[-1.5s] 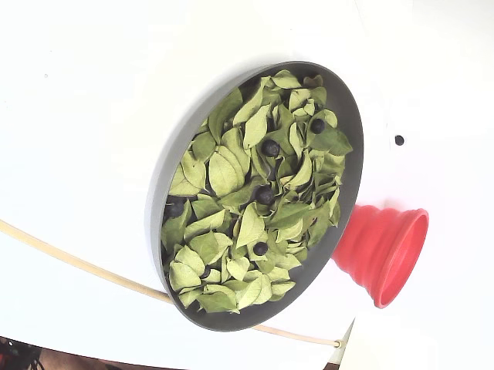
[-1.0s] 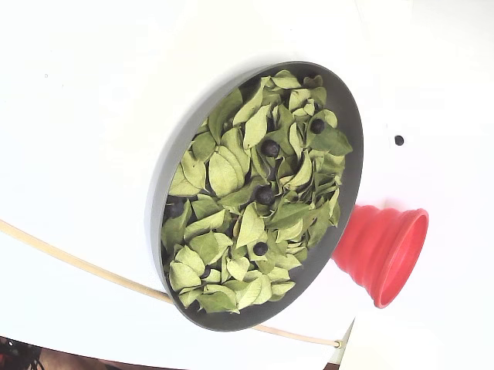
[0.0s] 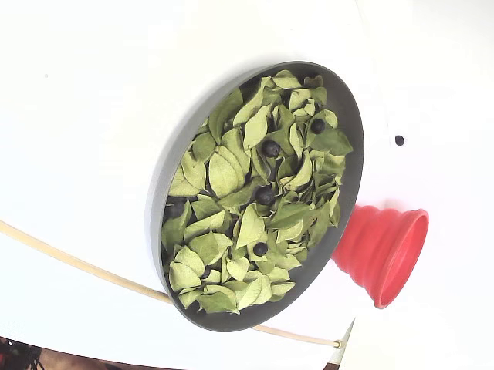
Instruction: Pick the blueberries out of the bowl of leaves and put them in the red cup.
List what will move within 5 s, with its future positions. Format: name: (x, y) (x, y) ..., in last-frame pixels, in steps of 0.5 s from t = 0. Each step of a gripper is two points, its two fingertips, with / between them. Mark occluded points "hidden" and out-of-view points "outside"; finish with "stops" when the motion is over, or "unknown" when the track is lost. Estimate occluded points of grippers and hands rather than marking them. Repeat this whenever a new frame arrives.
gripper: outside outside outside outside/(448, 368) (431, 354)/(435, 347) (418, 337)/(420, 329) (407, 321)/(408, 313) (402, 293)/(401, 285) (387, 274)/(384, 267) (376, 260)/(372, 253) (364, 234)/(359, 226)

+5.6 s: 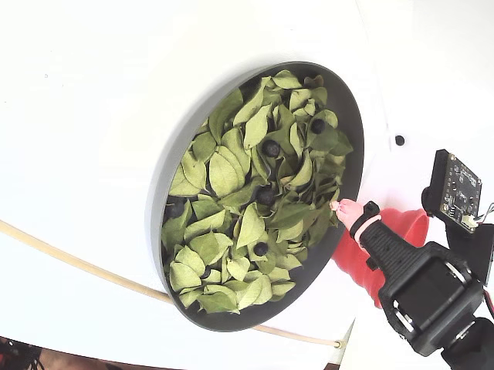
gripper: (352, 217)/(345, 209) (346, 199)/(340, 190) (329, 192)/(322, 184) (317, 183)/(310, 174) (307, 174)/(299, 165) (294, 167)/(286, 159) (289, 159)/(281, 150) (285, 154)/(277, 144) (278, 153)/(270, 143) (276, 151)/(272, 145) (273, 150)/(270, 146)

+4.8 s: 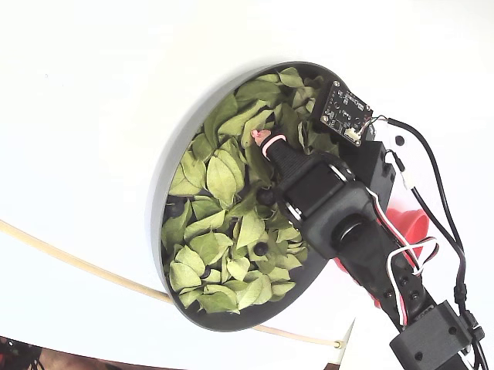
gripper: (273, 150)/(270, 146) (272, 151)/(269, 148) (272, 155)/(269, 152) (278, 158)/(275, 155) (307, 165)/(305, 162) (334, 179)/(333, 176) (345, 200)/(344, 197) (374, 216)/(373, 213) (384, 238)/(383, 235) (395, 252)/(394, 249) (409, 259)/(408, 256)

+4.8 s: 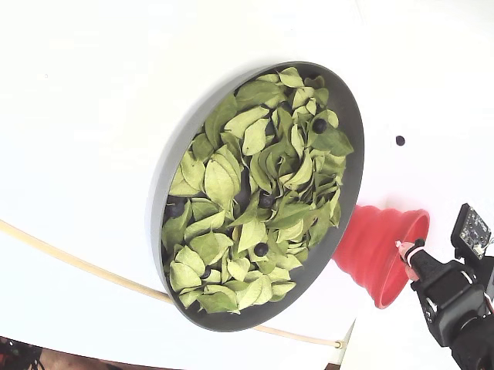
gripper: (403, 256)/(402, 253) (420, 263)/(419, 260) (424, 267)/(423, 264) (422, 265)/(419, 255) (417, 252)/(414, 243) (411, 231)/(408, 221) (405, 206)/(402, 196) (400, 186)/(397, 176) (374, 181)/(370, 171) (372, 170)/(368, 160) (347, 162)/(343, 152)

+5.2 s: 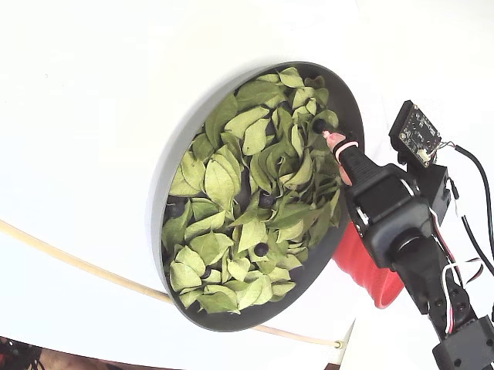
narrow green leaf: hidden hidden hidden hidden hidden hidden hidden hidden hidden (338, 133) (334, 147)
gripper: (343, 157)/(339, 147) (338, 146)/(334, 136) (333, 137)/(329, 125) (329, 133)/(324, 121) (327, 130)/(323, 118) (318, 130)/(315, 122) (318, 131)/(317, 126) (319, 131)/(318, 127) (319, 135)/(318, 131) (339, 136)/(338, 133) (338, 150)/(336, 146)

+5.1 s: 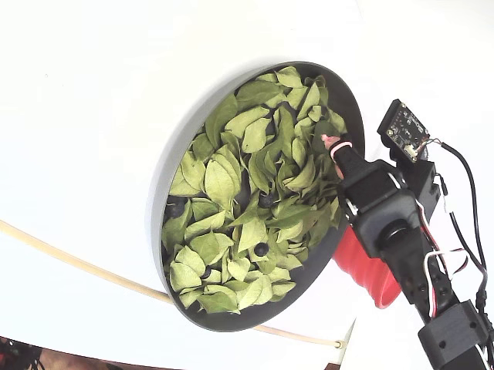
narrow green leaf: (333, 150) (365, 165) (386, 182) (393, 204) (415, 222) (419, 238) (422, 254) (422, 261) hidden hidden hidden
gripper: (340, 152)/(339, 149) (376, 166)/(375, 162) (391, 188)/(390, 184) (398, 207)/(397, 204) (415, 227)/(414, 223) (418, 241)/(417, 237) (421, 264)/(420, 261) (421, 267)/(419, 258) (420, 267)/(418, 257) (429, 252)/(427, 243) (416, 255)/(414, 246)

